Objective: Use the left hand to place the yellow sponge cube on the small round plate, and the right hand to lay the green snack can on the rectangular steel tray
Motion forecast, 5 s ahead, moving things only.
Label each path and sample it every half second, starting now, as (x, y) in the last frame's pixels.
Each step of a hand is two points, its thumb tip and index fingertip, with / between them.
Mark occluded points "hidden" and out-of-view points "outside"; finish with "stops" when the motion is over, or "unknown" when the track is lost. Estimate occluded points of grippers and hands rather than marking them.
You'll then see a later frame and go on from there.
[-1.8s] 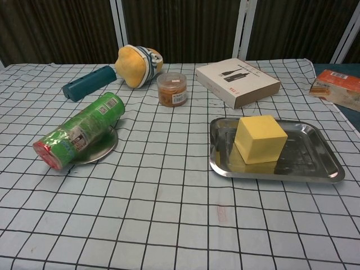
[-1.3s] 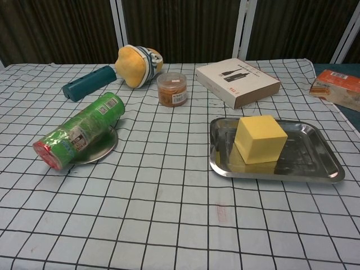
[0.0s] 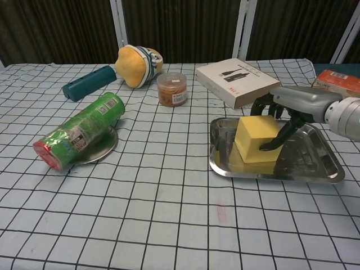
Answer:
yellow sponge cube: (259, 139) (218, 122) (182, 114) (156, 115) (148, 121) stops
left robot hand: outside outside outside outside outside outside (0, 110)/(16, 60) (37, 121)/(53, 72) (74, 138)/(89, 90) (80, 152)/(94, 106) (75, 158)/(89, 112)
right robot hand: (260, 148)/(251, 117) (215, 133)/(211, 100) (177, 123)/(176, 92) (158, 121)/(154, 82) (203, 119)/(186, 63) (264, 115)/(240, 51) outside outside outside outside outside

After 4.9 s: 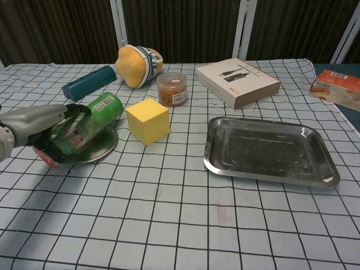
green snack can: (78, 130) (74, 127) (73, 124) (72, 109) (83, 102) (111, 131) (115, 157) (119, 163) (120, 174) (117, 183) (117, 181)
left robot hand: (76, 158)/(91, 113) (71, 157)/(82, 110) (70, 151)/(79, 106) (70, 135)/(75, 88) (70, 133)/(86, 79) (80, 166)/(119, 107) (85, 186)/(126, 137) (88, 187)/(128, 139) (80, 178)/(119, 134) (88, 133)/(118, 88) (116, 127)/(143, 88)

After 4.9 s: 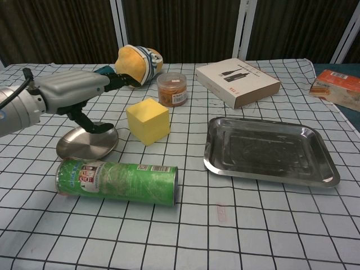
yellow sponge cube: (148, 121) (148, 121) (148, 119) (149, 120) (152, 122) (155, 116) (136, 110) (84, 121) (75, 123) (66, 129) (66, 129)
left robot hand: (113, 126)/(141, 86) (129, 131)/(152, 95) (131, 133)/(154, 97) (137, 133)/(159, 97) (143, 133)/(160, 102) (146, 126)/(162, 93) (125, 120)/(143, 88) (74, 131)/(93, 100) (63, 133)/(84, 101) (48, 135)/(71, 99) (28, 121)/(49, 78)

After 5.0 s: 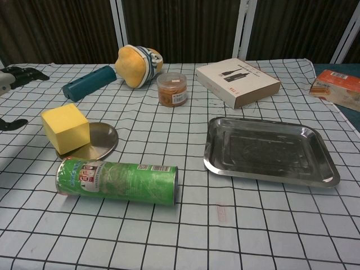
green snack can: (117, 181) (117, 181) (117, 181) (117, 181) (118, 181) (124, 175) (164, 143) (271, 112) (309, 134) (316, 145) (316, 145)
right robot hand: outside outside (286, 154)/(253, 80) (201, 178)/(171, 116) (149, 202)/(129, 148) (138, 197)/(130, 159) (178, 164)/(171, 126) (280, 132)/(272, 95) (320, 151)/(302, 109) (332, 160)/(303, 109) outside

